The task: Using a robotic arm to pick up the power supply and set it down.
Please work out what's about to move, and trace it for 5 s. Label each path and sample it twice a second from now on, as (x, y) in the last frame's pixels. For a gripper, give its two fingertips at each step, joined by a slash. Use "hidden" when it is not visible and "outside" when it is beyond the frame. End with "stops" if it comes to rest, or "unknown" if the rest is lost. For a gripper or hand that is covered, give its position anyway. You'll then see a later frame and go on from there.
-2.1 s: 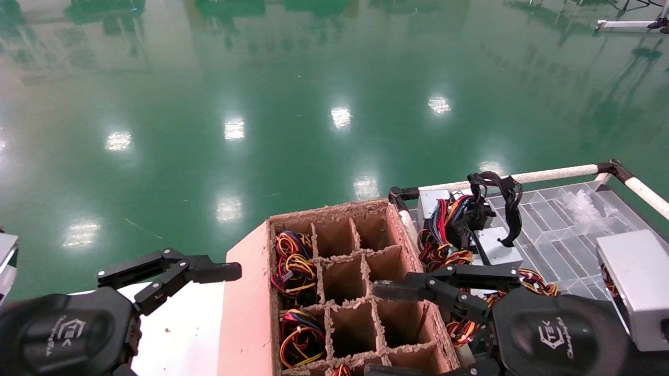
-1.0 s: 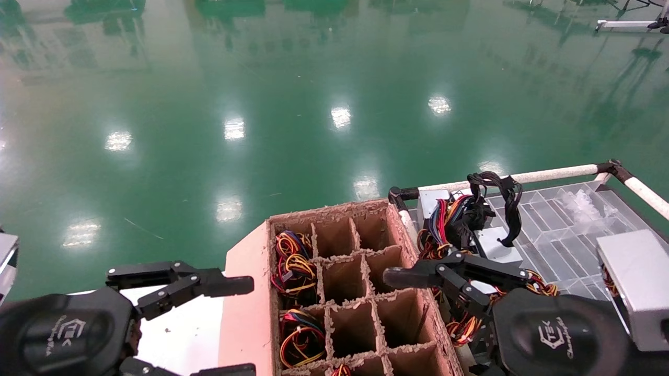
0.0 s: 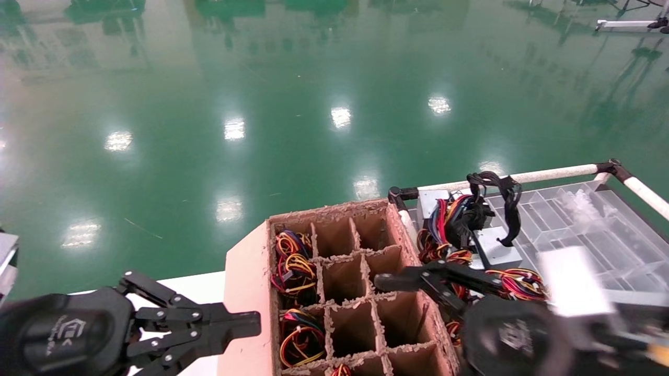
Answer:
gray power supply with colored cables: (304, 343) (304, 343) (304, 343) (304, 343) (304, 343) (304, 343) (306, 320) (370, 260) (481, 203) (597, 230) (643, 282)
robot's left gripper: (259, 326)/(259, 316) (259, 326)/(259, 317) (257, 341)/(257, 303) (246, 372)/(249, 282) outside/(241, 272) stops
robot's right gripper: outside/(379, 293) outside/(331, 309) (298, 372)/(305, 311) (301, 351)/(308, 303) (303, 341)/(308, 314) (308, 331)/(309, 323) (318, 292)/(319, 289) (368, 199)/(369, 196) (515, 127)/(516, 123) outside outside

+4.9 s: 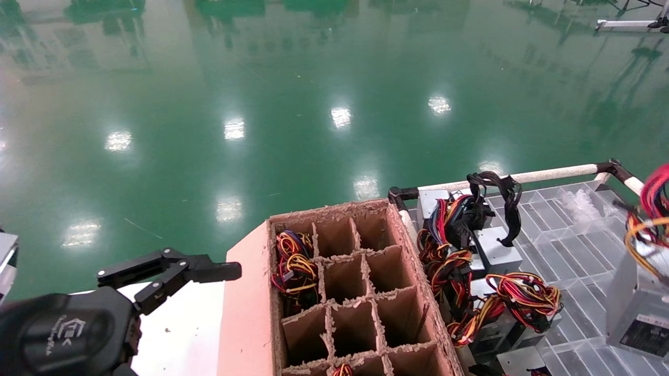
gray power supply with colored cables: (648, 269) (622, 332) (574, 333) (578, 335) (630, 346) (634, 347) (637, 349) (641, 350) (637, 350) (595, 342) (572, 342)
robot's right gripper: outside outside (617, 294)/(618, 291) (614, 301)/(615, 298) (663, 320)/(665, 318) outside outside outside outside (653, 324)/(655, 321) (611, 316)/(613, 314)

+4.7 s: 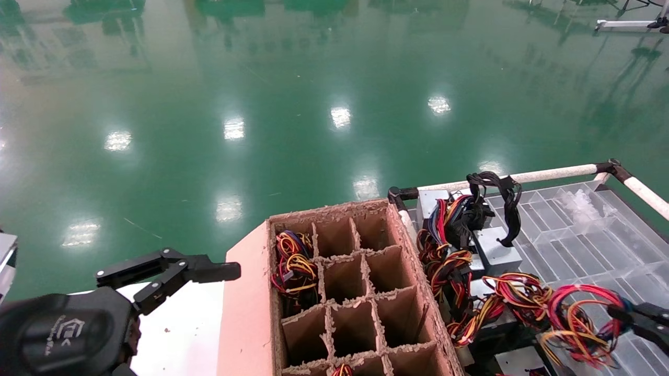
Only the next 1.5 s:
gray power supply with colored cables: (575, 338) (571, 344) (561, 350) (558, 351)
robot's right gripper: (627, 318)/(628, 315) (611, 317)/(613, 313) (619, 308)/(628, 289) (572, 315)/(584, 272)

